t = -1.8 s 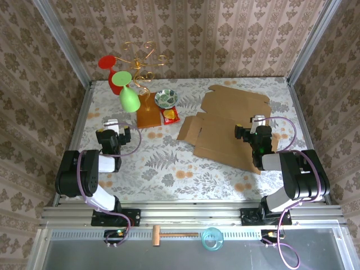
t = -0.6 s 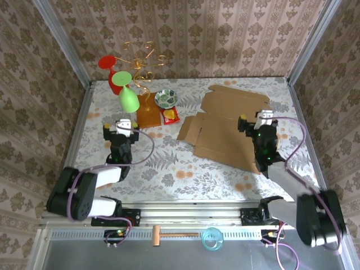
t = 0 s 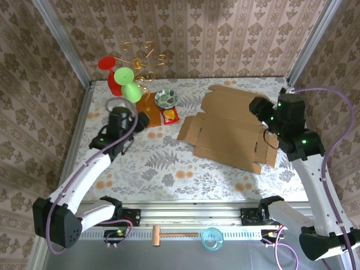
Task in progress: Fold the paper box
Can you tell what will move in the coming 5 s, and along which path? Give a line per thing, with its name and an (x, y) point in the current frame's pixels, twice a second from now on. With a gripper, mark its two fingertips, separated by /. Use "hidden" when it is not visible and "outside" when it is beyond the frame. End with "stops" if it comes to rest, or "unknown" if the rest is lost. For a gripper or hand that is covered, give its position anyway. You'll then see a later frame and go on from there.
brown cardboard box: (229, 128) (229, 128) (229, 128) (231, 123) (233, 117) (234, 111) (236, 109) (238, 107) (252, 89) (245, 108) (218, 118)
robot's left gripper: (136, 122)/(144, 116) (174, 153)/(181, 147) (186, 152)/(193, 145) (191, 142)/(195, 139) (200, 125)/(200, 125) (201, 125)/(201, 124) (200, 123)/(200, 123) (198, 122)/(199, 121) (165, 88)/(174, 79) (148, 92)/(159, 84) (171, 91)/(182, 83)
robot's right gripper: (255, 101)/(265, 108) (240, 140)/(247, 149) (236, 151)/(242, 162) (233, 161)/(235, 174) (233, 152)/(233, 166) (234, 128)/(232, 141) (230, 136)/(229, 150) (229, 132)/(229, 132) (249, 72)/(249, 72) (239, 70)/(240, 71) (221, 86)/(221, 87)

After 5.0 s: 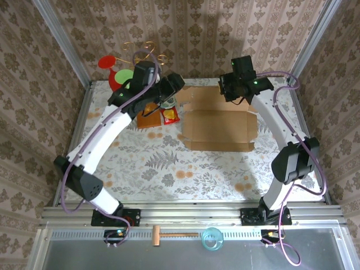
brown cardboard box: (218, 118) (223, 123) (228, 128) (231, 132) stops
robot's left gripper: (171, 91)/(182, 83) (172, 100)/(182, 93) (176, 135)/(177, 134) (186, 128)/(188, 127) (198, 127)/(204, 122) (187, 125)/(193, 119) (197, 123)/(201, 119) (201, 125)/(203, 124) (192, 122)/(199, 120) (196, 124)/(204, 122) (197, 124)/(203, 122)
robot's right gripper: (221, 86)/(221, 87) (230, 96)/(230, 96) (231, 102)/(231, 102) (231, 99)/(231, 99) stops

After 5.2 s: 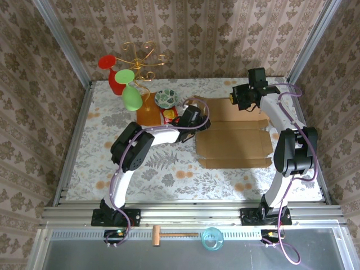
robot's left gripper: (201, 123)/(208, 121) (206, 123)/(214, 121) (185, 109)/(193, 107) (179, 120)/(185, 120) (187, 116)/(194, 119) (195, 116)/(201, 120) (202, 120)/(207, 125) (203, 118)/(210, 123) (202, 118)/(209, 122) (203, 118)/(211, 122) (204, 115)/(212, 118)

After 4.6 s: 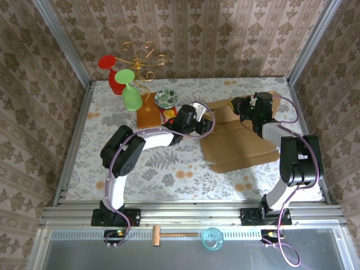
brown cardboard box: (238, 132) (238, 132) (238, 132) (238, 132) (237, 132) (237, 132) (238, 133) (238, 134) (237, 132) (219, 133) (211, 137)
robot's left gripper: (204, 117)/(211, 121) (203, 114)/(212, 117) (205, 112)/(210, 113) (205, 113)/(206, 113) (203, 114)/(207, 114) (203, 115)/(207, 116) (203, 116)/(207, 116) (204, 116)/(205, 116) (201, 116)/(202, 116) (180, 113)/(180, 113) (178, 115)/(179, 115)
robot's right gripper: (230, 101)/(230, 101) (230, 101)/(230, 101) (230, 101)/(230, 101) (229, 101)/(229, 101) (229, 101)/(229, 102) (229, 101)/(229, 102) (229, 102)/(229, 102) (230, 103)/(230, 103) (234, 101)/(234, 111) (250, 88)/(252, 99) (243, 96)/(249, 106)

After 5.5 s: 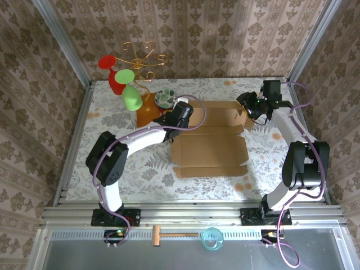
brown cardboard box: (211, 138) (210, 138) (210, 138) (210, 138) (210, 138) (209, 137) (208, 137) (205, 137) (202, 138) stops
robot's left gripper: (179, 115)/(179, 115) (178, 115)/(178, 115) (177, 115)/(177, 115) (177, 115)/(178, 115) (177, 115)/(178, 115) (177, 114)/(178, 115) (176, 114)/(177, 114) (173, 113)/(173, 113) stops
robot's right gripper: (238, 101)/(243, 108) (238, 101)/(242, 108) (243, 127)/(248, 135) (238, 130)/(244, 138) (236, 126)/(240, 131) (229, 122)/(233, 127) (227, 122)/(232, 128) (259, 101)/(264, 106) (251, 113)/(256, 116) (238, 117)/(243, 120) (235, 118)/(240, 119)

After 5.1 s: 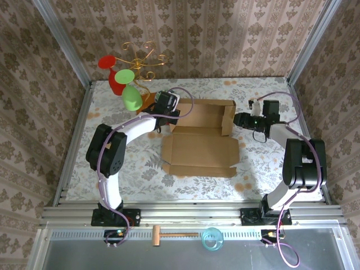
robot's right gripper: (233, 118)/(238, 119) (228, 119)/(234, 119) (226, 117)/(233, 116) (228, 113)/(230, 113) (226, 114)/(230, 114) (230, 115)/(231, 115) (231, 118)/(232, 118) stops

